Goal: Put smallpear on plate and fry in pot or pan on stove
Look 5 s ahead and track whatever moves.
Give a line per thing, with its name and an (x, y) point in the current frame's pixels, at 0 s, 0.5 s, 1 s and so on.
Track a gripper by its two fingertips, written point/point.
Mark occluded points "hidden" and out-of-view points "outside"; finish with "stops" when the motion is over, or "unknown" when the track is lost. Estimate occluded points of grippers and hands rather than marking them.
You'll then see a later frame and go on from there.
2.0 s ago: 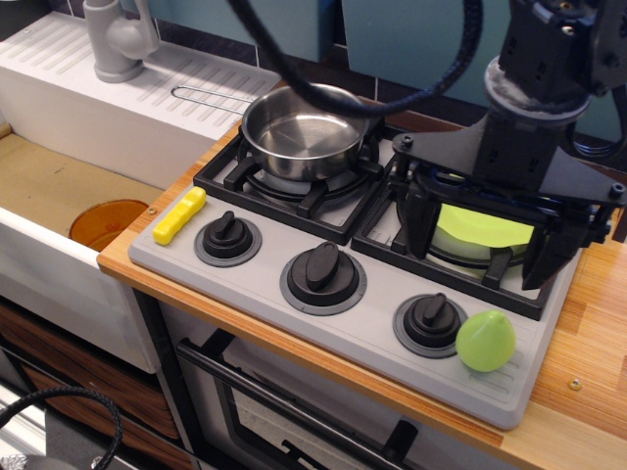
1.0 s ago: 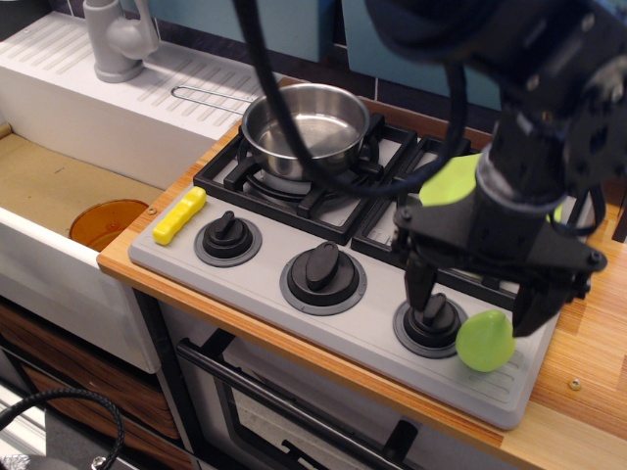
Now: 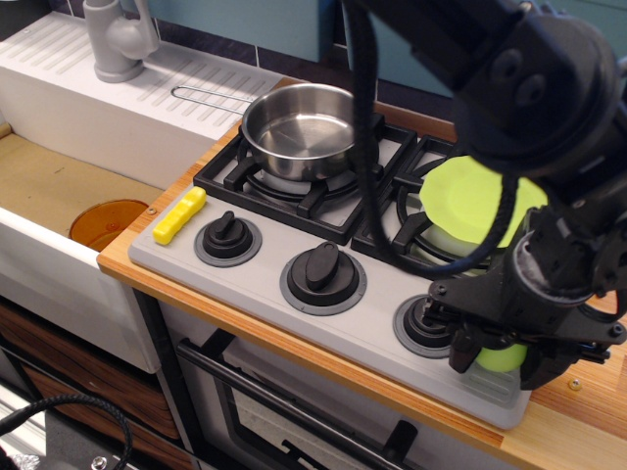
small green pear: (501, 344) (499, 250) (498, 157) (490, 174) (527, 216) (478, 183) (453, 164) (454, 171) stops
black robot gripper: (458, 370)/(529, 388) (454, 276)/(526, 295) (450, 182)/(523, 202) (448, 199)/(522, 217) (487, 244)/(571, 261) (474, 250)/(565, 271) (458, 224)/(555, 255) (458, 222)/(555, 254) (435, 214)/(535, 245) (333, 117)/(426, 155) (262, 110)/(340, 151)

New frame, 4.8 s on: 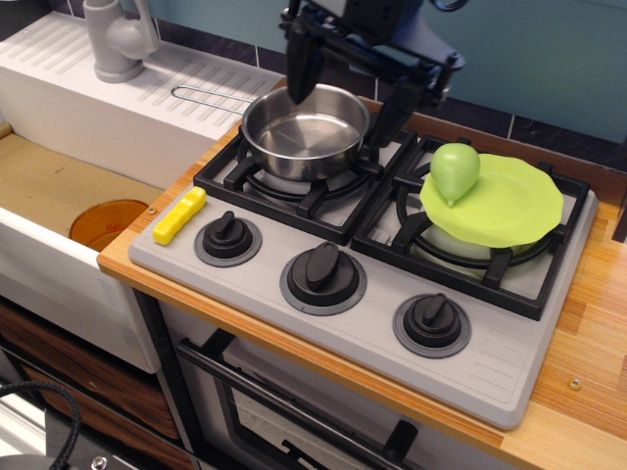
yellow toy fry: (179, 215) (179, 215) (179, 215) (179, 215) (179, 215) (179, 215) (179, 215) (179, 215) (181, 215) (192, 204) (227, 164)
black robot gripper: (297, 103)/(377, 146) (209, 122)/(283, 160) (159, 125)/(230, 159) (147, 125)/(216, 159) (138, 127)/(204, 161) (125, 138)/(189, 170) (129, 179)/(191, 210) (141, 204)/(192, 229) (168, 216)/(191, 227) (179, 207)/(202, 217) (213, 168)/(239, 179)

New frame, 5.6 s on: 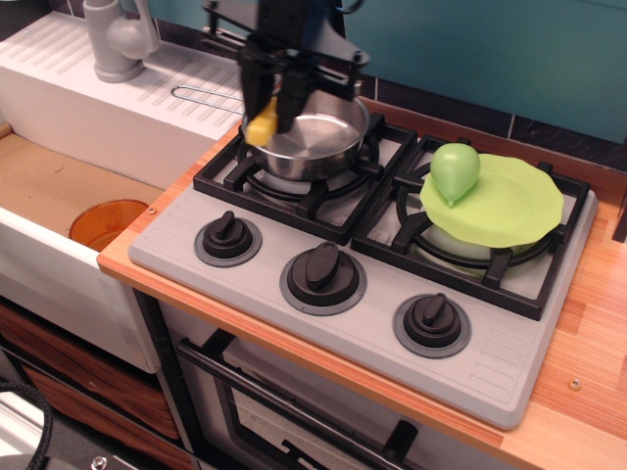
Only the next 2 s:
yellow toy fry: (269, 116) (277, 123) (291, 144) (303, 146) (306, 146)
black robot gripper: (254, 122)/(283, 132) (263, 121)/(295, 132) (254, 116)/(310, 136) (242, 122)/(310, 148) (271, 124)/(349, 157)

